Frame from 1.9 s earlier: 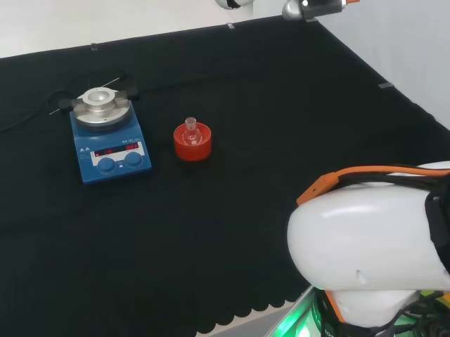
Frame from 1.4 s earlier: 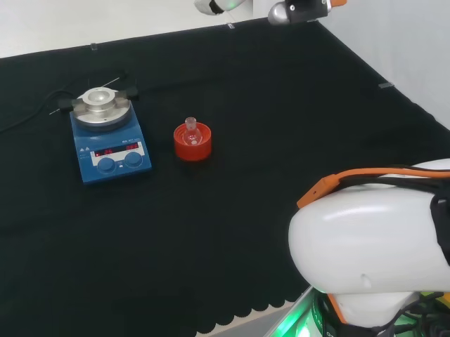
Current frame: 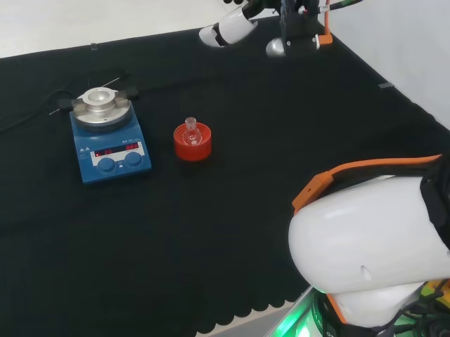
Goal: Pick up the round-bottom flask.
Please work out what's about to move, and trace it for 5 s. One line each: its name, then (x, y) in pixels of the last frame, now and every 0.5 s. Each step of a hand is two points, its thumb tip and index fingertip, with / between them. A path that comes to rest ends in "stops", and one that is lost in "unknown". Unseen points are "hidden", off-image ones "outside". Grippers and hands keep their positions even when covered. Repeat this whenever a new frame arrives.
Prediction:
black and white robot hand: (200, 35)/(227, 1) (210, 48)/(234, 16) (209, 60)/(231, 30) (208, 71)/(229, 45) (207, 80)/(226, 58) (206, 88)/(223, 69) (205, 96)/(220, 79) (208, 99)/(222, 82) (214, 98)/(229, 81) (205, 101)/(218, 86) (195, 105)/(207, 90)

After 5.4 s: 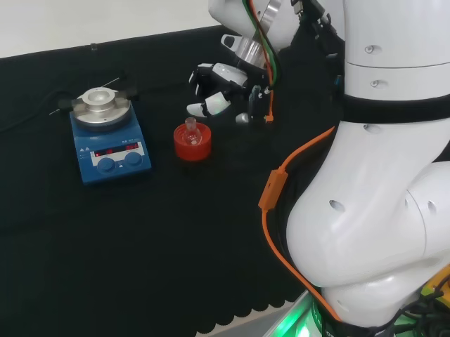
black and white robot hand: (188, 108)/(198, 94) (186, 112)/(196, 98) (186, 116)/(195, 103) (185, 121)/(193, 107) (186, 125)/(194, 110) (187, 128)/(194, 113) (187, 130)/(194, 114) (186, 131)/(193, 115) (185, 132)/(191, 116) (184, 135)/(188, 118) (184, 136)/(186, 121)

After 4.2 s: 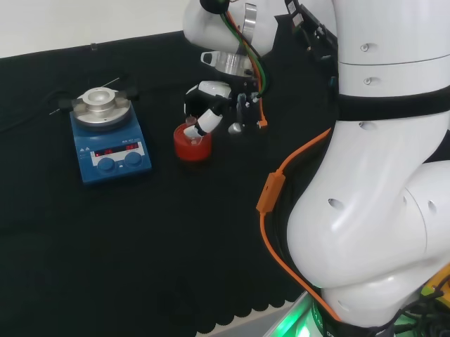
round-bottom glass flask: (192, 133) (192, 133) (193, 134) (193, 134) (192, 134) (192, 133) (192, 131) (191, 128) (191, 125) (189, 120) (186, 116)
black and white robot hand: (185, 132)/(191, 116) (184, 136)/(186, 119) (185, 136)/(186, 122) (186, 136)/(186, 124) (186, 135)/(186, 124) (185, 133)/(185, 123) (185, 129)/(185, 120) (185, 127)/(184, 118) (185, 124)/(184, 114) (183, 119)/(182, 110) (180, 115)/(179, 105)

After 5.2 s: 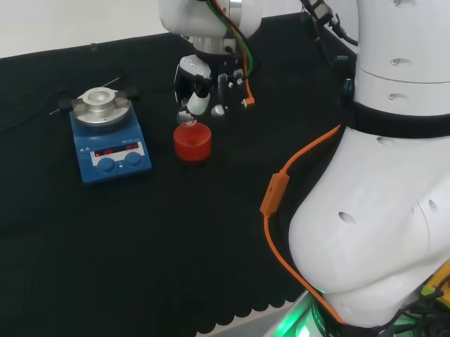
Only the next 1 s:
round-bottom glass flask: (186, 114) (182, 109) (178, 105)
black and white robot hand: (179, 114)/(179, 103) (176, 107)/(174, 98) (172, 104)/(169, 94)

